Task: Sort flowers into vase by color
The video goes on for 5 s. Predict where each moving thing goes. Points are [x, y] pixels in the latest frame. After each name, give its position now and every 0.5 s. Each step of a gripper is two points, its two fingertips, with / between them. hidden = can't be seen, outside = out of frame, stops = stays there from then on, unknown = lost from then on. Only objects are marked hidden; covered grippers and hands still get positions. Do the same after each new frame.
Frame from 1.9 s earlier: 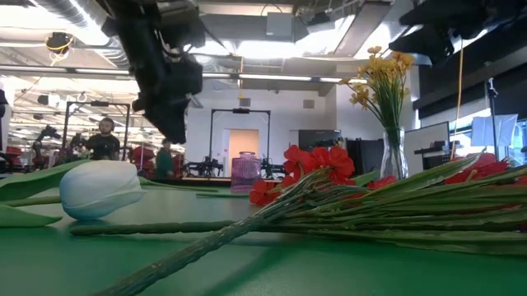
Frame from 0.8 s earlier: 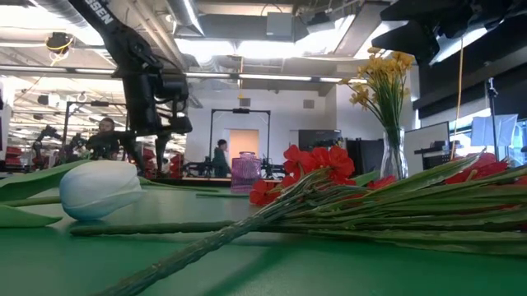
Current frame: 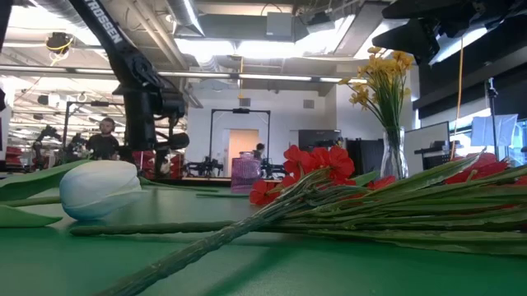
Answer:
white tulip: [153, 183] [153, 183] [167, 141] [186, 88] [222, 7] hidden [301, 12] [302, 9] [304, 10] [304, 14] [328, 4]
robot's left gripper: [143, 186]/[157, 184] [144, 187]/[154, 186] [154, 180]/[155, 180] [189, 105]/[189, 105] [228, 26]/[228, 26] outside outside outside outside outside outside
robot's right gripper: [381, 16]/[372, 42] [380, 9]/[371, 37] [381, 7]/[371, 36] [379, 5]/[370, 34] outside/[374, 26] outside/[370, 6] outside/[323, 3] outside outside outside outside

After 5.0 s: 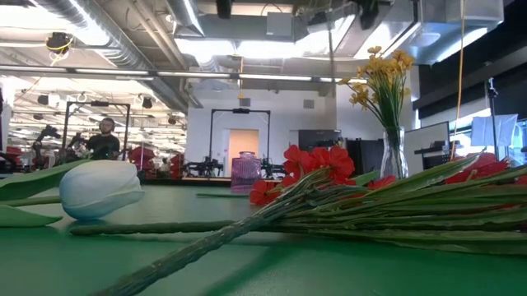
white tulip: [328, 4] [370, 3] [405, 2] [411, 6] [405, 15] [407, 21] [414, 27] [410, 41] [387, 74] [389, 81] [398, 85]
robot's left gripper: outside outside [254, 2]/outside [254, 7]/outside [256, 14]/[262, 1] [255, 18]/[261, 5] [255, 18]/[261, 5] [255, 18]/[261, 5] [255, 19]/[261, 6] stops
robot's right gripper: outside outside [399, 11]/[399, 11] [409, 29]/[409, 29] [399, 36]/[399, 36] [406, 39]/[406, 39] [408, 44]/[408, 44] [403, 60]/[403, 60] [386, 94]/[386, 94] [383, 103]/[384, 103] [386, 102]/[393, 105]

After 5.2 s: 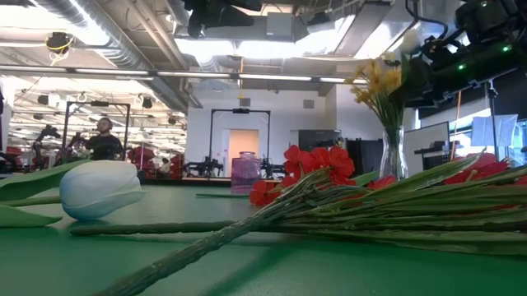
robot's left gripper: [255, 22]/[261, 9] [255, 22]/[261, 9] [255, 22]/[261, 9] [254, 23]/[261, 10] [255, 25]/[260, 10] [244, 21]/[247, 3] [235, 87]/[240, 65] [237, 137]/[248, 111] [254, 126]/[266, 101] [254, 142]/[269, 113] [282, 190]/[308, 164]
robot's right gripper: [388, 98]/[397, 103] [388, 96]/[399, 103] [393, 76]/[405, 85] [403, 70]/[413, 81] [413, 67]/[419, 85] [436, 39]/[436, 65] outside outside outside outside outside

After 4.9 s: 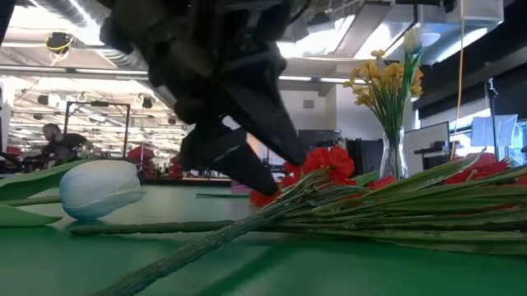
bunch of small red flowers: [292, 193] [292, 193] [294, 194] [309, 189] [357, 105] hidden hidden [269, 9] [272, 46] [268, 62] [267, 69]
red flower bunch with long leaves: [403, 209] [403, 209] [403, 209] [411, 208] [417, 207] stops
robot's left gripper: [278, 192]/[303, 166] [274, 187]/[302, 166] [286, 199]/[318, 176] [301, 221]/[328, 216] [353, 116]/[355, 116] outside outside [270, 16]/[271, 15] [270, 64]/[270, 64] [265, 77]/[265, 77] [264, 81]/[264, 81]
robot's right gripper: outside/[397, 2] outside outside outside/[416, 4] outside/[419, 2] outside outside/[423, 13] outside stops

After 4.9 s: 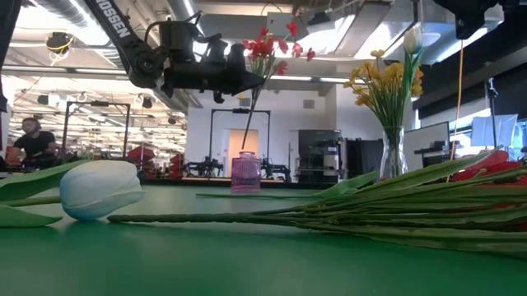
bunch of small red flowers: [266, 66] [271, 82] [273, 87] [275, 92] [276, 98] stops
robot's left gripper: [263, 80]/[263, 80] [269, 93]/[269, 93] [269, 101]/[270, 100] [269, 101]/[271, 99] [268, 106]/[273, 101] [252, 102]/[258, 97] [236, 93]/[241, 87] [247, 68]/[250, 59] [262, 89]/[264, 77] [271, 149]/[277, 144] [312, 155]/[321, 154]
robot's right gripper: outside outside outside outside outside outside outside outside/[427, 5] outside/[425, 8] stops

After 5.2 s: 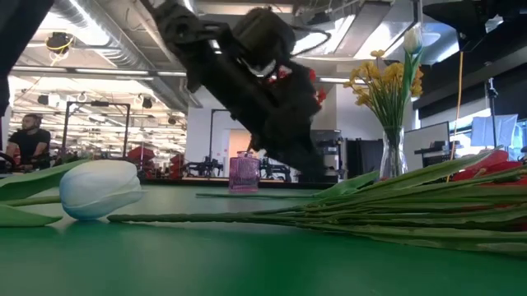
dark red tulip: [325, 191] [324, 191] [319, 191] [305, 150] [316, 61] [323, 15] hidden hidden [316, 2] [316, 2] [319, 14]
robot's left gripper: [314, 172]/[324, 173] [290, 199]/[299, 202] [283, 209]/[283, 210] [286, 153]/[286, 153] [288, 61]/[288, 61] outside outside outside outside outside [328, 11]/[329, 7]
robot's right gripper: outside/[424, 12] outside/[424, 12] outside/[424, 13] outside/[424, 14] outside outside outside outside outside outside outside

